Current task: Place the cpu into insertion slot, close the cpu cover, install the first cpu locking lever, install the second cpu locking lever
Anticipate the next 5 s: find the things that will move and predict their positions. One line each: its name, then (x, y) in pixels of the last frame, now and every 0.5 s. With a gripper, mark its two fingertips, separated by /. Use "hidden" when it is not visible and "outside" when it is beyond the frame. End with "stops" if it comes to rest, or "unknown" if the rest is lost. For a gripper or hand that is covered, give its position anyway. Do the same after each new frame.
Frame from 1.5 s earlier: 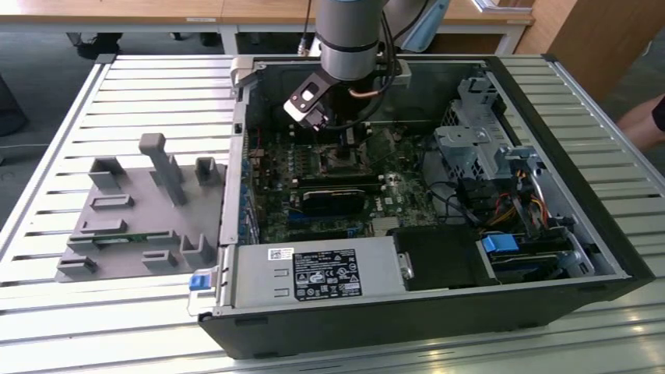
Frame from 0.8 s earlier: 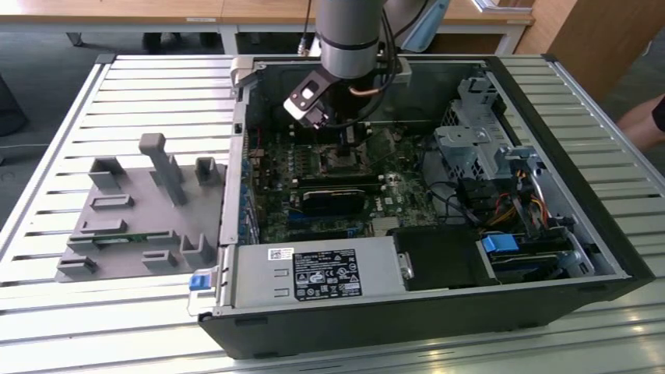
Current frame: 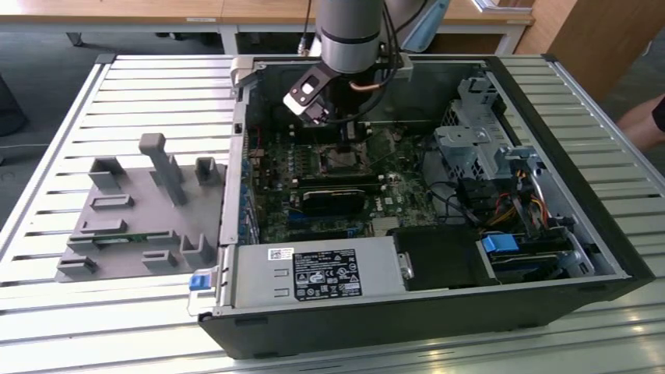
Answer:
gripper: (343, 159)/(343, 158) (344, 153)/(344, 153) (345, 145)/(344, 145) (345, 141)/(345, 141) (345, 143)/(345, 143) (346, 144)/(346, 143) (351, 143)/(350, 143) (356, 143)/(356, 143) (359, 143)/(358, 143) (363, 143)/(363, 143) (370, 143)/(370, 142)

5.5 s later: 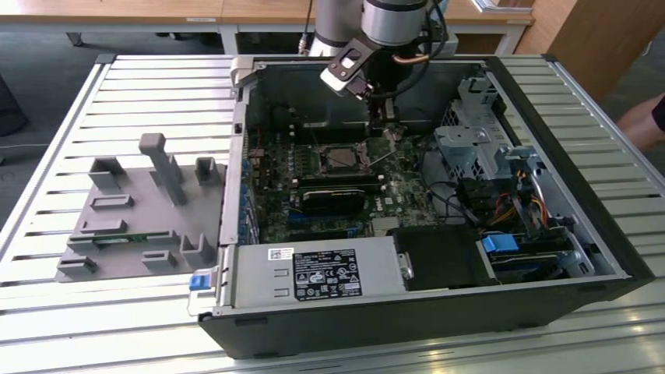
gripper: (374, 143)/(374, 142) (377, 143)/(377, 142) (381, 142)/(381, 142) (383, 142)/(383, 142) (385, 142)/(384, 142) (387, 141)/(387, 141) (389, 141)/(389, 141) (393, 141)/(393, 141) (395, 141)/(395, 140) stops

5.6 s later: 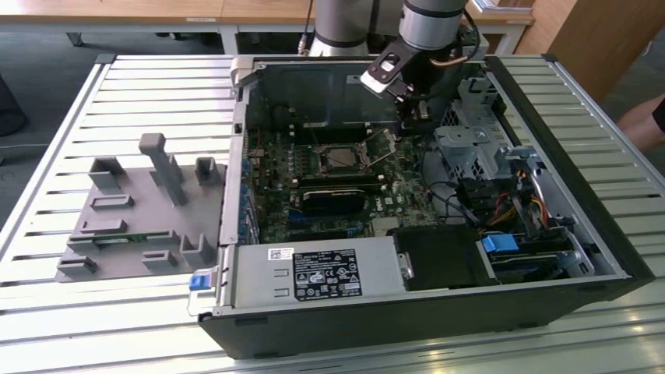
gripper: (401, 141)/(401, 141) (401, 142)/(401, 142) (402, 143)/(402, 142) (402, 144)/(402, 143) (401, 145)/(401, 145) (398, 145)/(398, 145) (395, 145)/(395, 145) (385, 146)/(385, 145) (381, 146)/(381, 146) (378, 146)/(378, 146) (375, 146)/(375, 146)

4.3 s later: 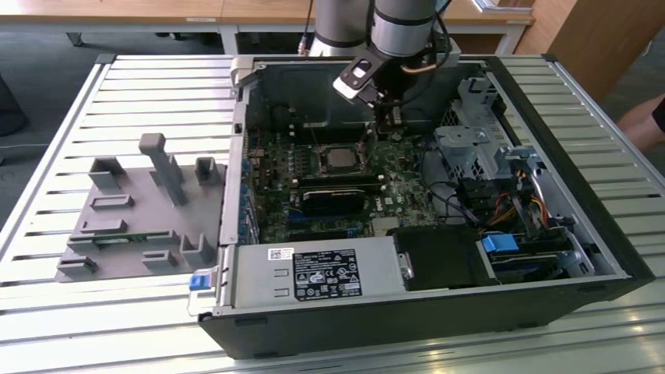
metal cpu socket cover: (369, 143) (367, 143) (364, 142) (361, 142) (359, 142) (355, 143) (351, 144) (349, 146) (346, 149) (344, 151) (343, 154)
gripper: (380, 146)/(379, 146) (376, 146)/(376, 146) (373, 147)/(373, 147) (369, 148)/(369, 148) (365, 148)/(365, 148) (360, 149)/(360, 149) (355, 152)/(355, 151) (354, 154)/(354, 154) (349, 155)/(349, 154) (344, 156)/(344, 156) (341, 158)/(341, 158)

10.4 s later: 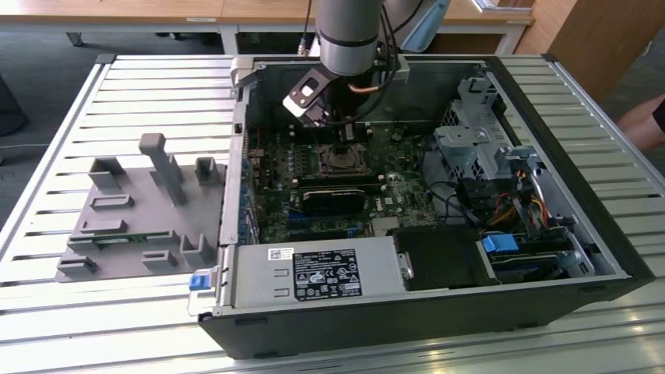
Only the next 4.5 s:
gripper: (340, 159)/(340, 159) (340, 158)/(340, 158) (340, 156)/(340, 156) (341, 154)/(341, 154) (341, 152)/(341, 152) (341, 149)/(341, 149) (341, 146)/(341, 146) (342, 142)/(342, 142) (342, 137)/(342, 137) (343, 133)/(343, 133)

